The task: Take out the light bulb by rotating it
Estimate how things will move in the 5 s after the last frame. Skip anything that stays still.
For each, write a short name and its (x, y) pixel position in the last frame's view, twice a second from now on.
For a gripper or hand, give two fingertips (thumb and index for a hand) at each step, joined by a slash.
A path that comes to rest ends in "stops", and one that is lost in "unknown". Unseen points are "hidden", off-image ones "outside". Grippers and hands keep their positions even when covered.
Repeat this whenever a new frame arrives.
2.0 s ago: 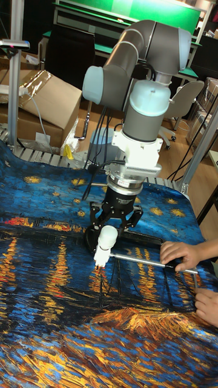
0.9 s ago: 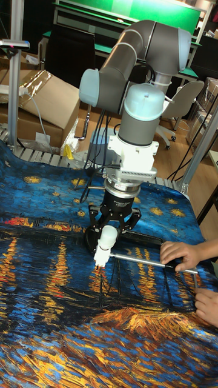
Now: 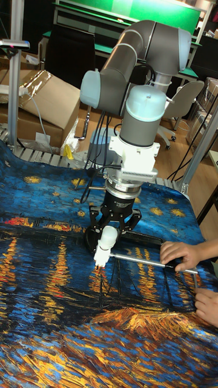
white light bulb: (108, 238) (109, 239) (110, 241) (110, 242) (110, 243) (110, 243) stops
black two-finger gripper: (98, 240)/(118, 242) (100, 242)/(118, 240) (102, 243)/(118, 238) (104, 245)/(116, 237) (106, 247)/(114, 236) (101, 247)/(110, 235) (93, 247)/(106, 233) (91, 247)/(108, 234) (94, 245)/(114, 237) (97, 244)/(120, 241) (97, 244)/(120, 241)
hand on the left: (176, 270)/(162, 263) (176, 270)/(162, 263) (175, 270)/(162, 264) (176, 270)/(162, 264) (176, 271)/(162, 265) (177, 271)/(163, 265) (177, 271)/(163, 265) (165, 267)/(152, 261) (146, 261)/(134, 255) (126, 255)/(115, 249) (145, 261)/(133, 255)

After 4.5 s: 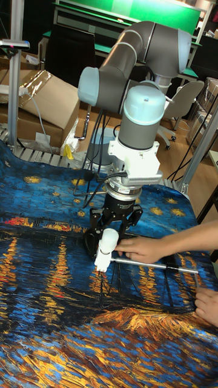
black two-finger gripper: (97, 244)/(120, 241) (97, 244)/(120, 241) (98, 244)/(119, 242) (99, 245)/(119, 242) (100, 245)/(119, 241) (100, 245)/(117, 240) (101, 244)/(115, 238) (101, 244)/(113, 237) (100, 247)/(113, 235) (99, 250)/(114, 233) (97, 245)/(118, 232)
hand on the left: (126, 255)/(115, 249) (145, 261)/(133, 255) (163, 267)/(151, 261) (174, 270)/(162, 265) (173, 270)/(163, 268) stops

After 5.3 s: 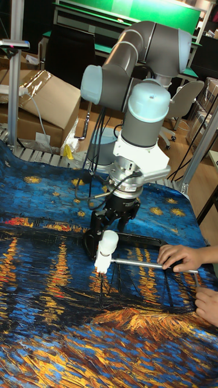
black two-finger gripper: (95, 242)/(120, 232) (96, 243)/(121, 236) (97, 243)/(120, 239) (97, 244)/(120, 242) (97, 244)/(119, 244) (98, 244)/(118, 245) (99, 245)/(118, 242) (100, 246)/(117, 240) (100, 247)/(115, 240) (100, 248)/(113, 238) (97, 250)/(110, 236)

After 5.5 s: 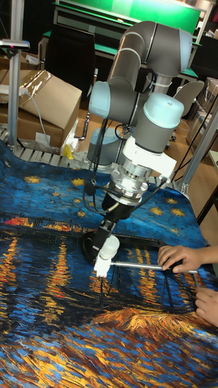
white light bulb: (110, 246) (110, 245) (109, 244) (110, 242) stops
black two-finger gripper: (95, 252)/(108, 234) (94, 245)/(112, 231) (92, 239)/(117, 228) (94, 240)/(120, 233) (95, 241)/(121, 238) (96, 241)/(121, 240) (97, 240)/(120, 241) (98, 240)/(120, 242) (99, 240)/(119, 242) (99, 239)/(119, 242) (101, 241)/(119, 240)

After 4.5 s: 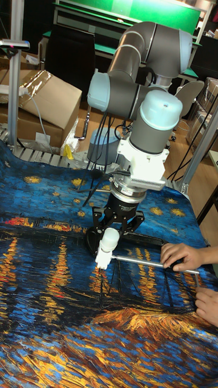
white light bulb: (109, 240) (110, 241) (111, 242) (110, 242) (109, 243) (108, 243) (108, 244) stops
black two-finger gripper: (99, 239)/(119, 242) (101, 241)/(119, 240) (103, 243)/(118, 238) (103, 244)/(117, 237) (103, 245)/(114, 237) (102, 246)/(112, 236) (103, 247)/(112, 236) (104, 248)/(113, 237) (105, 249)/(113, 237) (101, 255)/(112, 234) (98, 249)/(116, 231)

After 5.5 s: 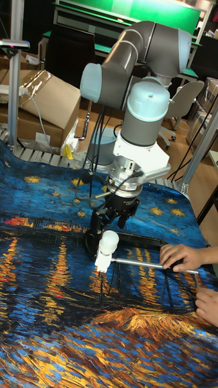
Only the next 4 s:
black two-finger gripper: (96, 240)/(120, 228) (98, 243)/(122, 234) (99, 243)/(122, 238) (100, 243)/(121, 239) (100, 243)/(121, 241) (101, 243)/(120, 240) (103, 244)/(119, 238) (103, 244)/(118, 237) (103, 244)/(116, 237)

